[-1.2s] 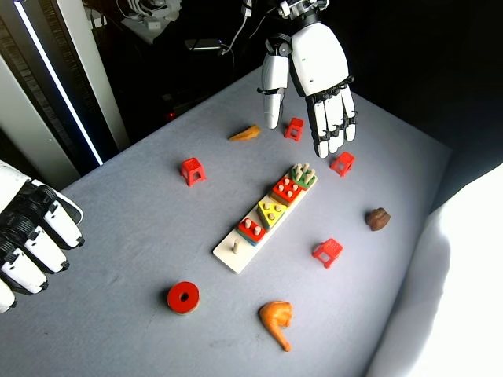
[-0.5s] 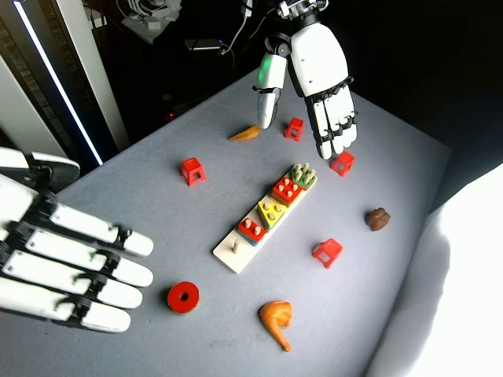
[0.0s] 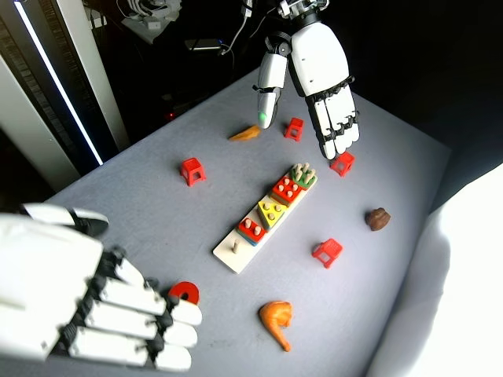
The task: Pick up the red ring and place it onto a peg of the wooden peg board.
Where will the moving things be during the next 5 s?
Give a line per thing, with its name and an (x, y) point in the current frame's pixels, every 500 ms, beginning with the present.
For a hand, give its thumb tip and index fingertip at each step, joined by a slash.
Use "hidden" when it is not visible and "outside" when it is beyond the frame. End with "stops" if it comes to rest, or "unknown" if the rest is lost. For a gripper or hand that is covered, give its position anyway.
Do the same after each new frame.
red ring: (183, 298) (183, 298) (183, 298) hidden hidden hidden hidden hidden hidden hidden (238, 240)
left robot hand: (104, 225)/(149, 292) (135, 287)/(190, 311) (158, 296)/(206, 310) (166, 297)/(205, 305) (168, 296)/(207, 303) (171, 294)/(209, 302) (181, 284)/(220, 293) (222, 241)/(266, 248) (222, 236)/(262, 241) stops
right robot hand: (263, 126)/(329, 156) (263, 126)/(327, 157) (262, 127)/(326, 157) (262, 127)/(324, 159) (261, 128)/(324, 159) (261, 128)/(323, 160) (260, 129)/(323, 160) stops

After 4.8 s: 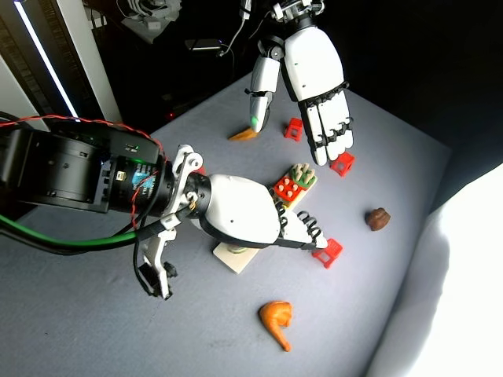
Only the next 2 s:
red ring: (237, 239) (240, 244) (240, 247) stops
left robot hand: (220, 234)/(257, 239) (224, 238)/(261, 242) (223, 239)/(265, 242) (213, 247)/(266, 253) (193, 269)/(253, 280)

